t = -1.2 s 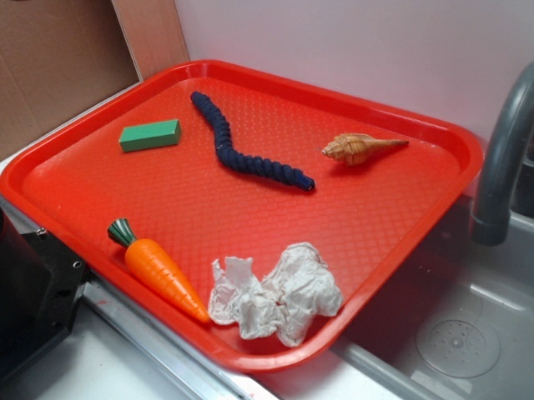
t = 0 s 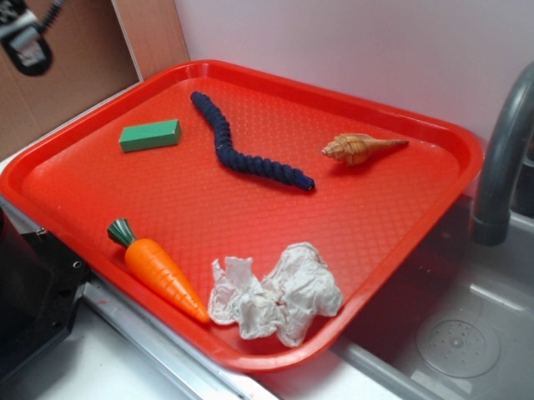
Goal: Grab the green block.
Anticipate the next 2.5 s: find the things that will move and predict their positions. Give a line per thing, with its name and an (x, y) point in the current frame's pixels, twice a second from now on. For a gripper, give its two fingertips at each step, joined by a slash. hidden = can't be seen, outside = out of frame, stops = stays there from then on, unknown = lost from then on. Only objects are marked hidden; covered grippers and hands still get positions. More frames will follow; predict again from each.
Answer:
green rectangular block: (150, 136) (150, 136) (150, 136) (150, 136) (149, 137) (136, 141)
robot's right gripper: (26, 40)/(48, 65) (114, 77)/(129, 106) (161, 105)/(169, 137) (173, 116)/(176, 149) (173, 126)/(175, 149) (164, 113)/(175, 133)

